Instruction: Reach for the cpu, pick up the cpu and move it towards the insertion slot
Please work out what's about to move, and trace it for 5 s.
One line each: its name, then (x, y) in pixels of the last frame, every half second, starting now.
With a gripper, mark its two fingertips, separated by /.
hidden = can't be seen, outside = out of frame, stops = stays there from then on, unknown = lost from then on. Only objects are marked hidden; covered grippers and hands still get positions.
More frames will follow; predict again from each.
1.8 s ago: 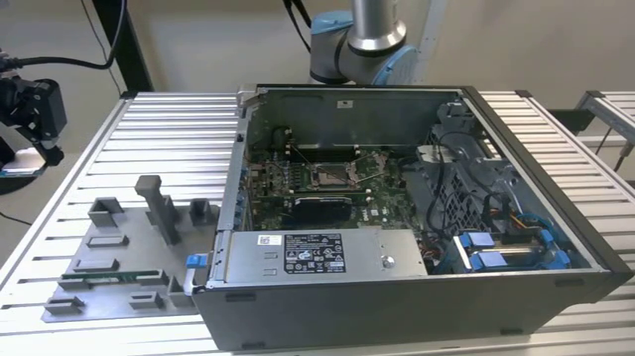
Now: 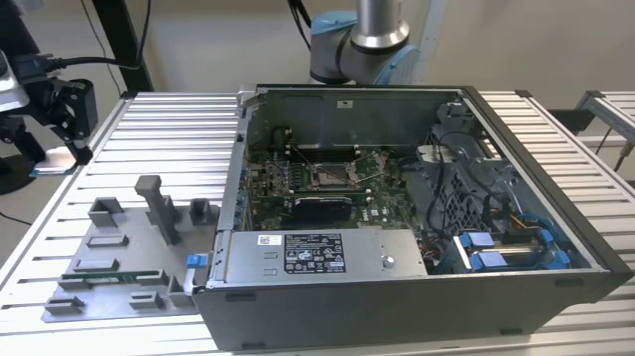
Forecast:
square CPU chip: (55, 161) (63, 161) (70, 161) (77, 160) (85, 160) (95, 160) (105, 159) (117, 159) (130, 159) (145, 158) (161, 158)
gripper: (68, 164)/(68, 164) (77, 164)/(77, 164) (84, 164)/(84, 164) (89, 164)/(89, 164) (96, 164)/(96, 164) (106, 164)/(106, 164) (117, 163)/(117, 163) (127, 163)/(127, 163) (140, 163)/(140, 163) (155, 163)/(155, 163) (171, 163)/(171, 163)

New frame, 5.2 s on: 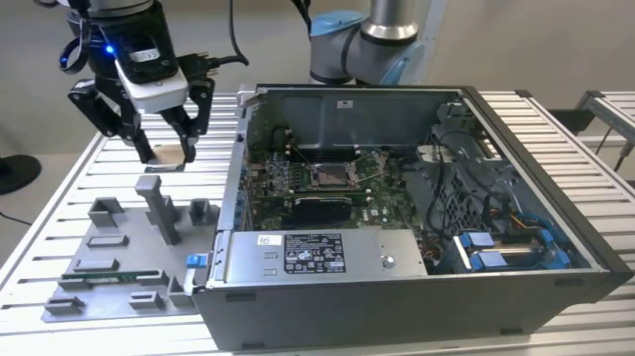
square CPU chip: (167, 157) (177, 157) (187, 157) (197, 156) (208, 156) (221, 156) (239, 156) (255, 155) (270, 154) (286, 154) (303, 153)
gripper: (177, 163)/(177, 163) (189, 162)/(189, 162) (198, 162)/(198, 162) (206, 162)/(206, 162) (217, 162)/(217, 162) (233, 162)/(233, 162) (248, 161)/(248, 161) (262, 161)/(262, 161) (276, 161)/(276, 161) (291, 160)/(291, 160) (306, 160)/(306, 160)

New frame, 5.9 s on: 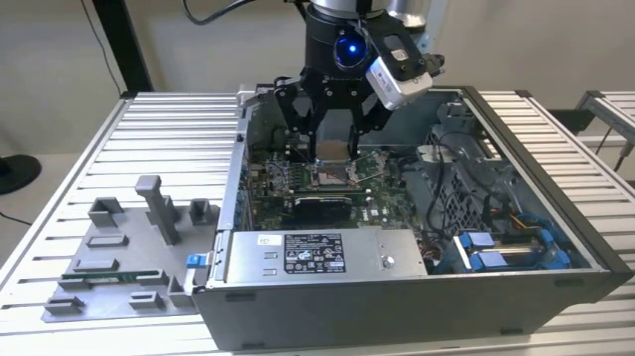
square CPU chip: (332, 152) (349, 152) (366, 151) (382, 151) (399, 150) (403, 150) (403, 150) (403, 149) stops
gripper: (333, 160)/(333, 160) (351, 159)/(351, 159) (366, 159)/(366, 159) (381, 159)/(381, 159) (394, 158)/(394, 158) (400, 158)/(400, 158) (400, 158)/(400, 158) (400, 157)/(400, 157) (399, 156)/(399, 156) stops

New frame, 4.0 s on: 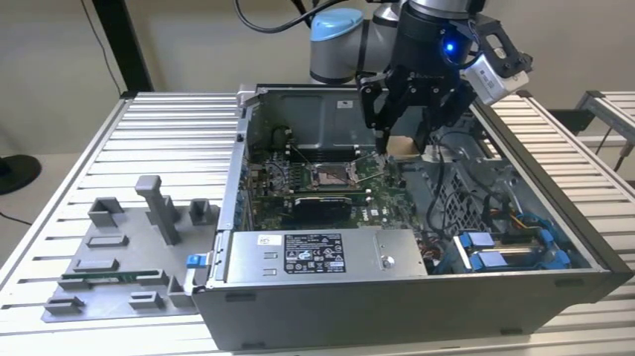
square CPU chip: (403, 147) (402, 146) (401, 145) (401, 142) (399, 140) (398, 138) (397, 134) (394, 129) (392, 125) (390, 121) (386, 117)
gripper: (399, 156)/(399, 156) (399, 154)/(399, 154) (399, 152)/(399, 152) (398, 150)/(398, 150) (397, 148)/(397, 148) (396, 145)/(396, 145) (394, 141)/(394, 141) (392, 136)/(392, 136) (390, 132)/(390, 132) (389, 128)/(389, 128) (386, 123)/(386, 123)

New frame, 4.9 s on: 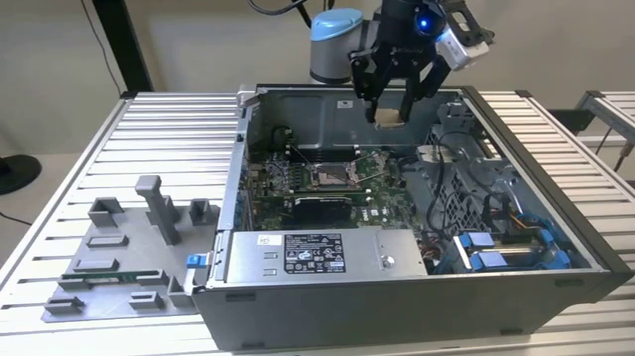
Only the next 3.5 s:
square CPU chip: (388, 118) (379, 114) (370, 111) (362, 107) (354, 104) (347, 100) (342, 99) (339, 98)
gripper: (387, 124)/(387, 124) (380, 119)/(380, 119) (370, 116)/(370, 116) (360, 113)/(360, 113) (354, 108)/(354, 108) (347, 104)/(347, 104) (342, 104)/(342, 104) (338, 103)/(338, 103)

